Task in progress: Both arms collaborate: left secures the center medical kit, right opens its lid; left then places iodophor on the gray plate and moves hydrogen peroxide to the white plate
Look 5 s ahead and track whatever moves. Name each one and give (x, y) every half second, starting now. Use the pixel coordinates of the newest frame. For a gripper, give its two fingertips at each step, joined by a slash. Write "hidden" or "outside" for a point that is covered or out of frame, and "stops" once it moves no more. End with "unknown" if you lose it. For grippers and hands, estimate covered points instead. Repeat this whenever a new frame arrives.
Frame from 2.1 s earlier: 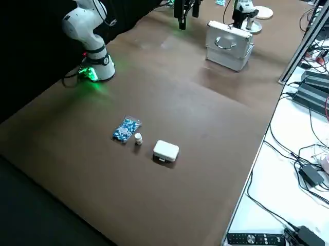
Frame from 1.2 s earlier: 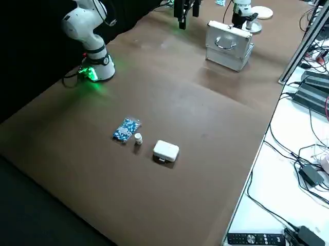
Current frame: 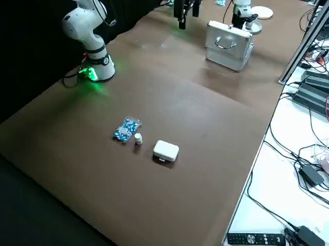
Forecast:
right black gripper: (232, 45)/(237, 38) (232, 45)/(236, 40) (232, 45)/(236, 41) (233, 44)/(237, 40) (237, 39)/(240, 35) (243, 28)/(247, 24) (250, 17)/(254, 13) outside outside outside outside

